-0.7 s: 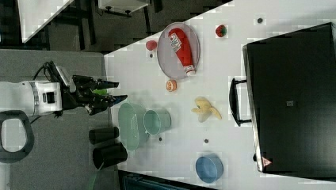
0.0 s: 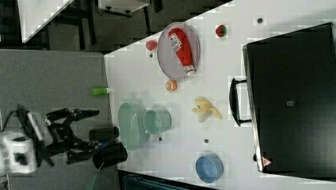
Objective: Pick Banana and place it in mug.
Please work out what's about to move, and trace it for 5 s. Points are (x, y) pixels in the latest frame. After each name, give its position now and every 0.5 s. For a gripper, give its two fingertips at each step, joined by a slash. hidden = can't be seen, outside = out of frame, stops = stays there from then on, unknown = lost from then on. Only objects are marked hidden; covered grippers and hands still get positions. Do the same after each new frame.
yellow peeled toy banana: (206, 109) (206, 109) (206, 109) (206, 109) (205, 110) (204, 112) (199, 114) (162, 115) (125, 116) (123, 121) (128, 126)
black robot gripper: (100, 111)/(109, 140) (151, 113)/(162, 134) (186, 108)/(199, 125) (198, 102)/(211, 118) (202, 105)/(214, 119) (200, 108)/(210, 119) (196, 111)/(203, 119) (159, 112)/(166, 120) (122, 112)/(128, 122) (121, 117)/(127, 126) (126, 122)/(132, 131)

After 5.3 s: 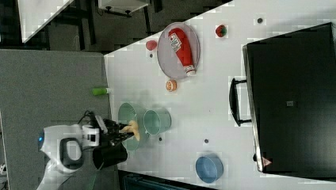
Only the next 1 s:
yellow peeled toy banana: (131, 129) (143, 126) (153, 124)
black robot gripper: (130, 125)/(134, 134) (133, 121)/(139, 132) (132, 117)/(139, 132)

